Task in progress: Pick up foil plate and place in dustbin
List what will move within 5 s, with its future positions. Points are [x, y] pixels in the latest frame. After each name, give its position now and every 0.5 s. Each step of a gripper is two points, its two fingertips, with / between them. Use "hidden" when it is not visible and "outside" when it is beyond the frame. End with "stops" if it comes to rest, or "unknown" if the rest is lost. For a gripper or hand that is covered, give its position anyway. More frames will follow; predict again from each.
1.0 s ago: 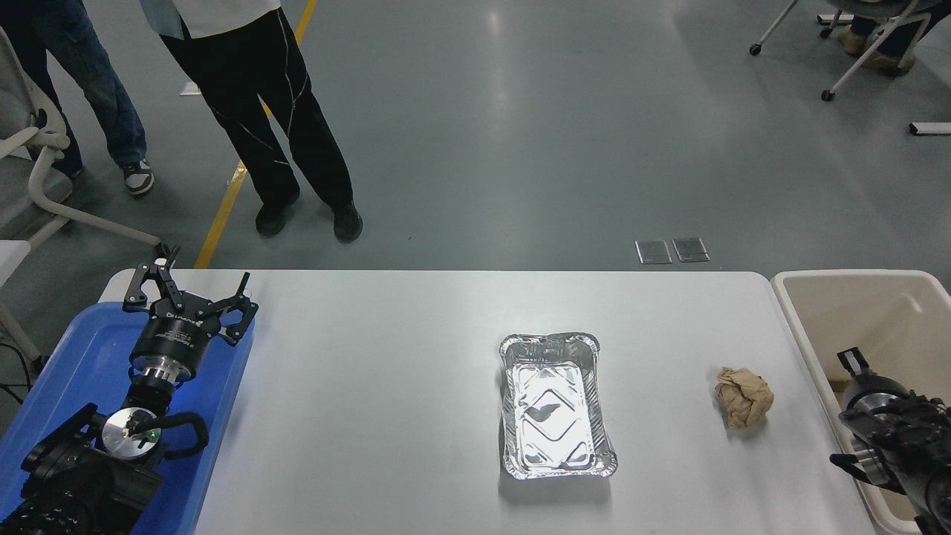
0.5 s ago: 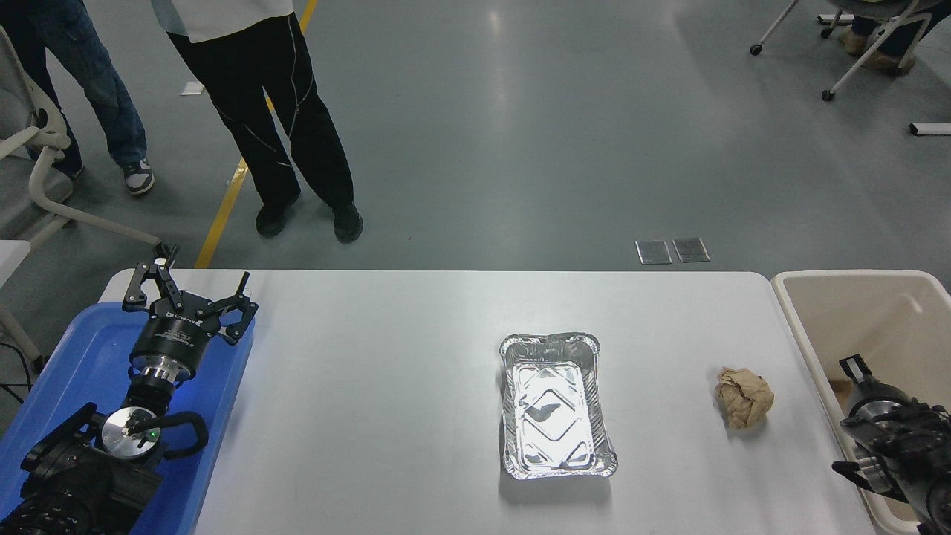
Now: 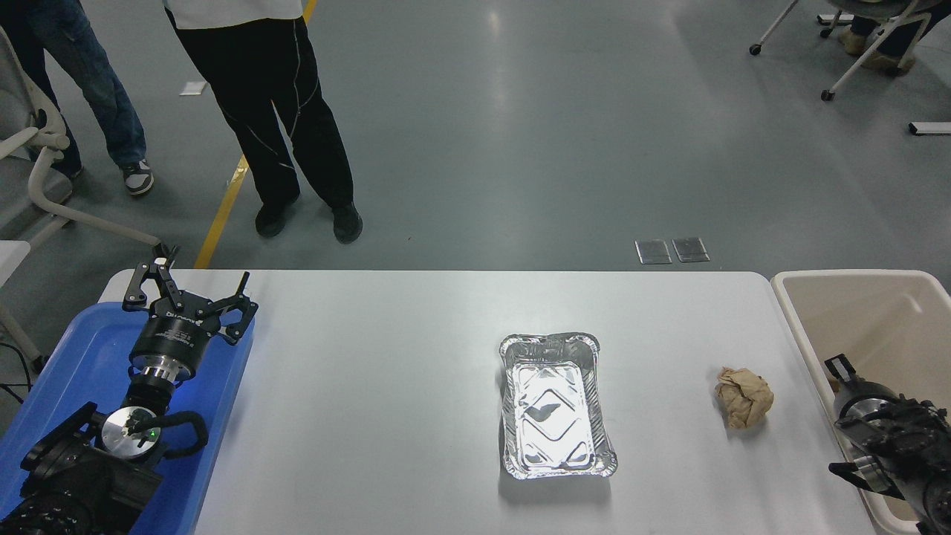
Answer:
silver foil tray: [554, 406] [554, 406] [554, 406] [554, 406] [554, 406] [554, 406] [554, 406] [554, 406] [554, 406] [556, 401] [564, 384]
robot's right gripper: [854, 378]/[854, 378] [834, 320]/[857, 341] [758, 278]/[817, 312] [758, 276]/[828, 315] [755, 255]/[838, 299] [742, 279]/[823, 314] [656, 348]/[723, 369] [582, 374]/[640, 395] [582, 389]/[635, 412] [590, 415]/[608, 424] [596, 424]/[596, 424]

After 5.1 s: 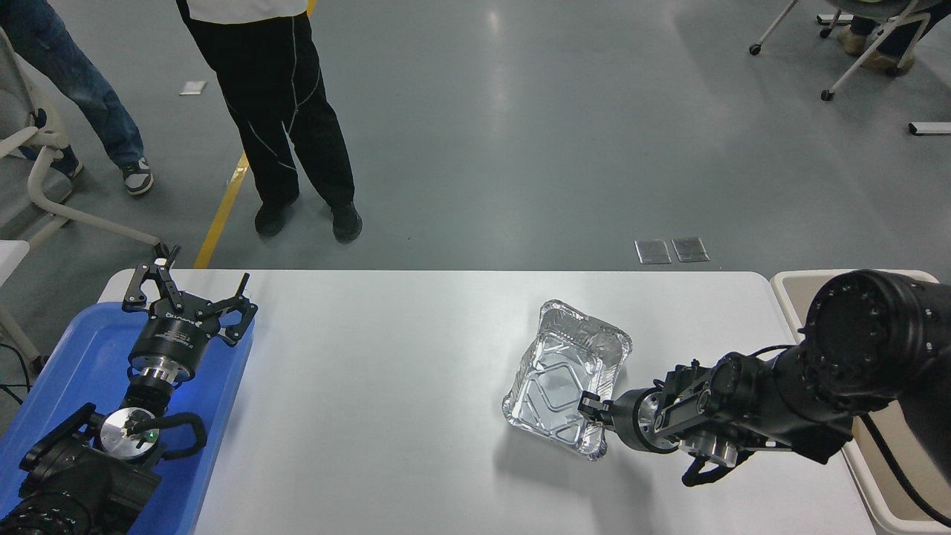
silver foil tray: [566, 379] [549, 347] [611, 249] [652, 190] [788, 159] [888, 228] [902, 319] [882, 363] [862, 383] hidden hidden
robot's right gripper: [595, 416]/[595, 416] [582, 385]/[582, 385] [650, 299]/[650, 299] [697, 244]/[697, 244] [817, 216]/[817, 216] [914, 286]/[914, 286] [927, 375]/[927, 375] [898, 383]/[943, 430] [878, 374]/[924, 418] [763, 298]/[807, 331] [628, 341]/[688, 352]

